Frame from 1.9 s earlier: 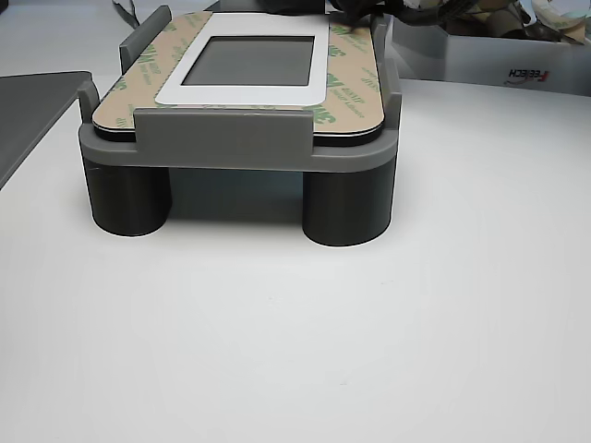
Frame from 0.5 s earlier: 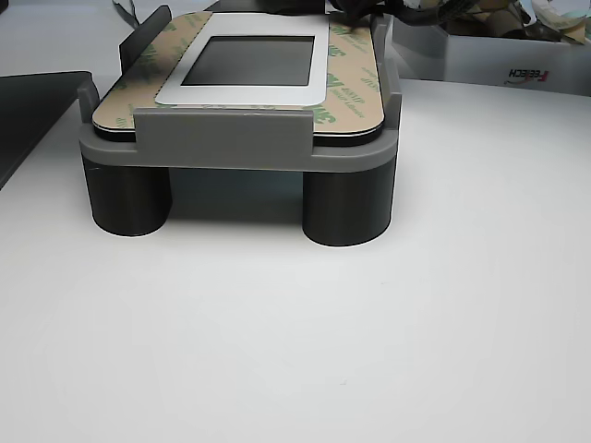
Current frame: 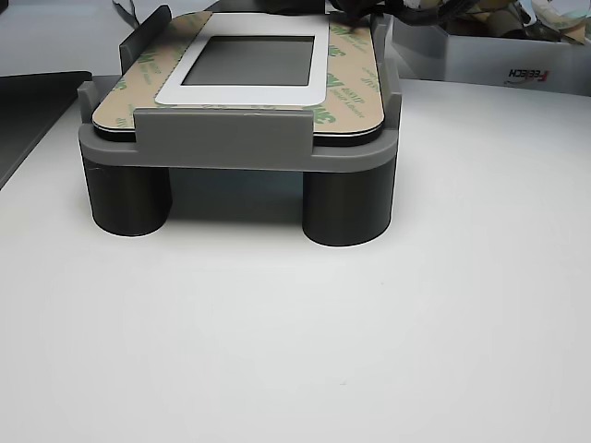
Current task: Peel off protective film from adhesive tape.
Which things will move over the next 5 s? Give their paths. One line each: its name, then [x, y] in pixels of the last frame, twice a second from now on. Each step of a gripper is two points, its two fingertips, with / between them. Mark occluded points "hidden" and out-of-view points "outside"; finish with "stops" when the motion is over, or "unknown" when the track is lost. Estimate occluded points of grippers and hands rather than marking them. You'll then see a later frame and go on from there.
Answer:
left gripper: outside outside outside [227, 16]/[242, 13] [225, 20]/[240, 15] [223, 23]/[238, 18] [221, 26]/[236, 20] [218, 26]/[233, 20] [215, 24]/[230, 19] [217, 23]/[232, 17] [221, 21]/[237, 16]

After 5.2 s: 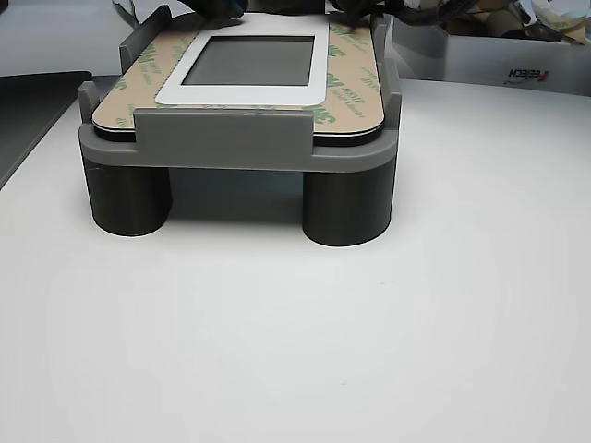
left gripper: [223, 20]/[238, 16] [222, 23]/[237, 18] [221, 25]/[235, 19] [217, 19]/[233, 15] [217, 19]/[232, 14] [218, 22]/[233, 17] [218, 25]/[233, 18] [212, 24]/[228, 18] [207, 23]/[223, 18] stops

